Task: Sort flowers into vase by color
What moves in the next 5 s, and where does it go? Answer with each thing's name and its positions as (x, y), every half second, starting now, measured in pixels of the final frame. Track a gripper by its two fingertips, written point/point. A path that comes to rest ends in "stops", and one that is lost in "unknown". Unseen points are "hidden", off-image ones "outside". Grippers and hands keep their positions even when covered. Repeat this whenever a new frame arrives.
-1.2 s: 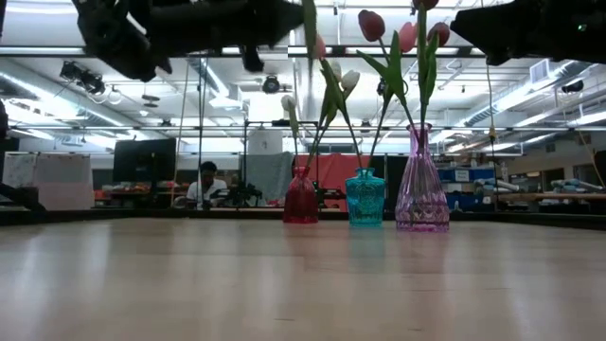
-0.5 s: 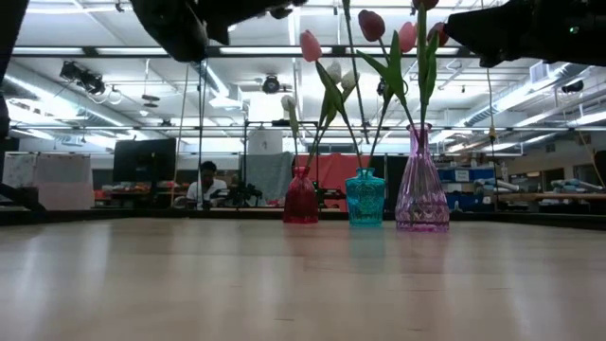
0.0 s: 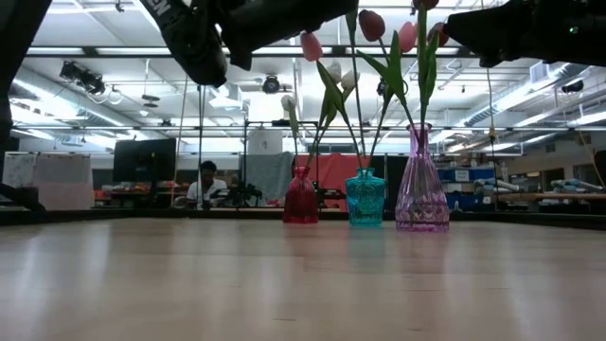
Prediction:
pink tulip with green stem: (354, 65) (356, 83) (361, 104) (368, 105) (374, 105) (379, 109) (384, 120) (388, 123) (404, 122) (412, 122) (413, 122)
teal glass vase: (365, 198) (366, 198) (373, 198) (377, 199) (381, 199) (385, 199) (386, 199) (394, 199) (422, 199) (435, 199) (435, 199)
pink tulip with green stem: (341, 112) (342, 116) (347, 125) (355, 125) (360, 126) (365, 126) (368, 127) (373, 128) (389, 133) (404, 134) (415, 133)
pink tulip with green stem: (386, 109) (386, 109) (387, 109) (389, 109) (391, 109) (394, 109) (396, 109) (404, 110) (422, 109) (430, 109) (430, 109)
robot's left gripper: outside (356, 7)/(356, 7) (362, 48)/(363, 48) (364, 42)/(365, 42) (381, 57)/(381, 57) (386, 54)/(386, 54) (388, 72)/(388, 71) (392, 77)/(392, 76) (390, 83)/(395, 78) (376, 69)/(380, 64) (373, 63)/(378, 58)

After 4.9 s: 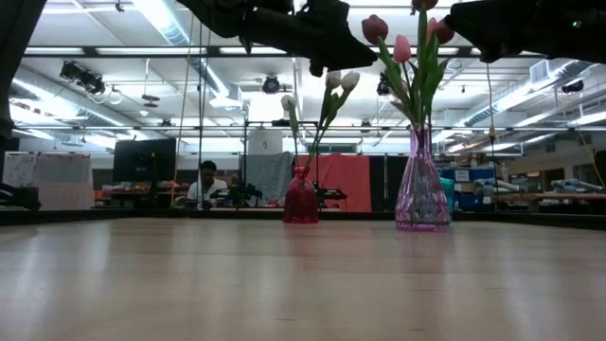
robot's left gripper: (372, 63)/(377, 58) (358, 60)/(362, 55) (303, 63)/(306, 57) (242, 59)/(243, 53) (195, 64)/(193, 56) (177, 68)/(170, 59) (168, 71)/(157, 60) (170, 72)/(160, 61) (170, 71)/(160, 60) (163, 42)/(152, 30) (163, 43)/(152, 30)
robot's right gripper: (451, 9)/(445, 18) (455, 12)/(449, 21) (461, 15)/(457, 25) outside/(479, 14) (484, 18)/(479, 29) stops

